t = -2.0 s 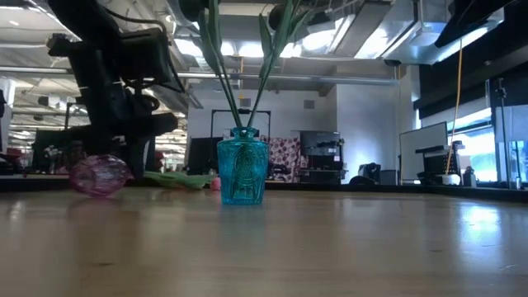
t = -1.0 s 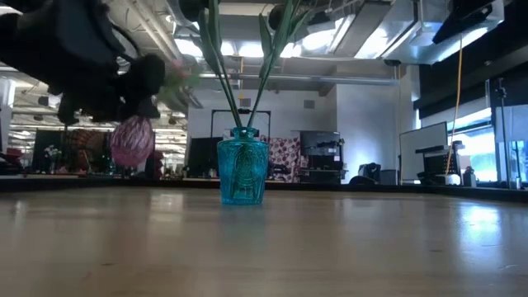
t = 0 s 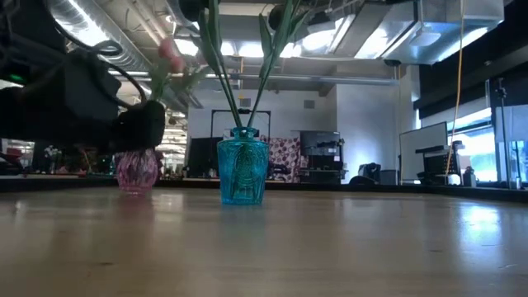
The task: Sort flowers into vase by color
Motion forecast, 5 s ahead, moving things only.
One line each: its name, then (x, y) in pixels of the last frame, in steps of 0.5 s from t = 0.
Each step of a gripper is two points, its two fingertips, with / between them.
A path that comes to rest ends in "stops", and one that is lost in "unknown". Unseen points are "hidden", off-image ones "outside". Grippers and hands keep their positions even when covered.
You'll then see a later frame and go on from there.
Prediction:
pink glass vase: (137, 163) (134, 163) (130, 162) (124, 162) (122, 162) (122, 162) (117, 162) (113, 162) (112, 161) stops
pink tulip: (164, 104) (162, 87) (158, 83) (154, 81) (153, 81) (153, 81) (148, 80) (145, 80) (144, 81) (140, 81) (137, 81)
pink tulip: (155, 105) (151, 88) (134, 82) (127, 83) (125, 84) stops
pink tulip: (153, 98) (148, 82) (125, 77) (120, 77) (118, 78) stops
robot's left gripper: (149, 142)/(159, 140) (146, 141)/(157, 141) (142, 146)/(154, 146) (136, 147)/(148, 147) (135, 148)/(147, 149) (134, 146)/(150, 146) (125, 134)/(138, 134) (121, 139)/(132, 139) (119, 138)/(128, 138) (105, 146)/(114, 149) (101, 140)/(108, 141)
robot's right gripper: outside outside/(380, 5) outside/(379, 6) outside/(380, 7) outside/(380, 7) outside/(380, 7) outside/(381, 8) outside/(381, 8) outside/(381, 9) outside/(384, 12) outside/(384, 14)

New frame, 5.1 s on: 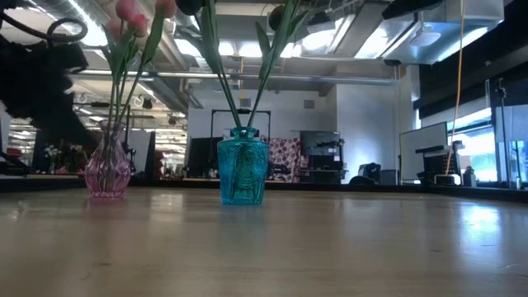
robot's left gripper: (92, 143)/(98, 144) (57, 120)/(51, 111) (65, 61)/(64, 61) (49, 11)/(49, 11) (80, 15)/(80, 15) (96, 24)/(96, 24) (98, 37)/(98, 37) stops
robot's right gripper: outside/(385, 14) outside/(350, 8) outside/(354, 16) (387, 44)/(381, 55) (414, 56)/(414, 57) (414, 75)/(414, 75) (410, 80)/(410, 81) stops

